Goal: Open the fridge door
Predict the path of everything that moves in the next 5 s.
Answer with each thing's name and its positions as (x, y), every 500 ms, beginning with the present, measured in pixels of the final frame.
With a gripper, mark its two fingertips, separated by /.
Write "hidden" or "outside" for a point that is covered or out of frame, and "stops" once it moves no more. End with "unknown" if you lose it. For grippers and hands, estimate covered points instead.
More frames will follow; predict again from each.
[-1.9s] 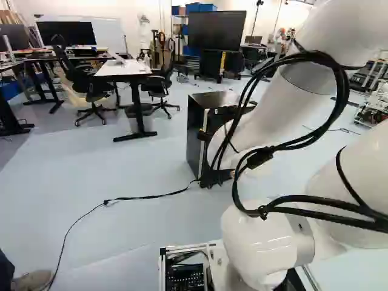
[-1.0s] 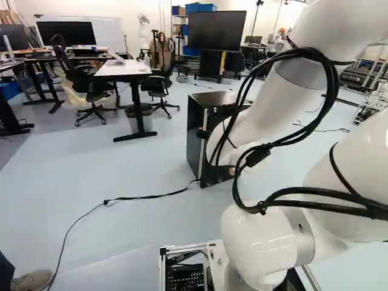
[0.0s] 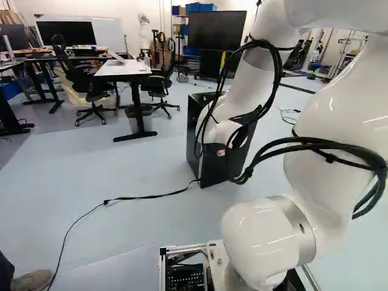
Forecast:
robot gripper: (195, 119)/(227, 120) (196, 113)/(223, 118) (199, 110)/(219, 116) (201, 107)/(216, 116) (205, 106)/(216, 117) (208, 108)/(217, 119) (209, 110)/(218, 122) (210, 112)/(219, 123) (211, 112)/(219, 124) (213, 112)/(221, 123) (215, 112)/(223, 122)

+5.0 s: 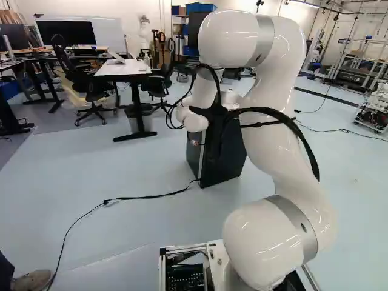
black mini fridge door: (227, 147) (227, 147) (227, 147) (229, 147) (233, 151) (241, 156) (250, 159) (254, 159) (256, 159) (259, 159) (263, 159)
thin black cable with strap: (107, 202) (107, 202) (107, 202) (108, 201) (110, 200) (117, 201) (126, 205) (131, 208) (133, 208) (136, 210) (140, 212)
robot gripper: (215, 112)/(223, 122) (217, 111)/(224, 122) (220, 113)/(223, 119) (224, 115)/(226, 120) (230, 121)/(232, 125) (238, 127)/(239, 131) (244, 133)/(245, 137) (248, 139)/(249, 143) (261, 139)/(262, 143) (275, 136)/(275, 140) (284, 135)/(285, 138)

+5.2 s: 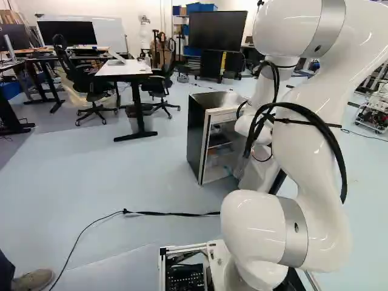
black mini fridge door: (264, 159) (264, 159) (264, 159) (265, 159) (268, 159) (271, 159) (274, 158) stops
thin black cable with strap: (142, 213) (142, 213) (142, 213) (143, 213) (146, 215) (149, 217) (153, 220) stops
robot gripper: (287, 135)/(288, 138) (283, 135)/(283, 139) (278, 136)/(279, 139) (281, 132)/(282, 135) (286, 128)/(287, 132) (291, 125)/(292, 129) (296, 124)/(297, 127) (295, 125)/(295, 129) (289, 126)/(290, 131) (282, 125)/(285, 133) (274, 122)/(281, 135)

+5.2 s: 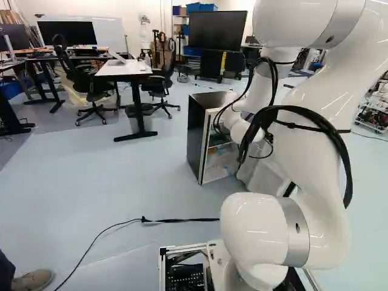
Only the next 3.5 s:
robot gripper: (271, 121)/(279, 135) (261, 120)/(276, 133) (252, 118)/(273, 131) (238, 120)/(265, 130) (224, 123)/(255, 129) (209, 126)/(246, 128) (203, 129)/(241, 129) (199, 132)/(239, 130)

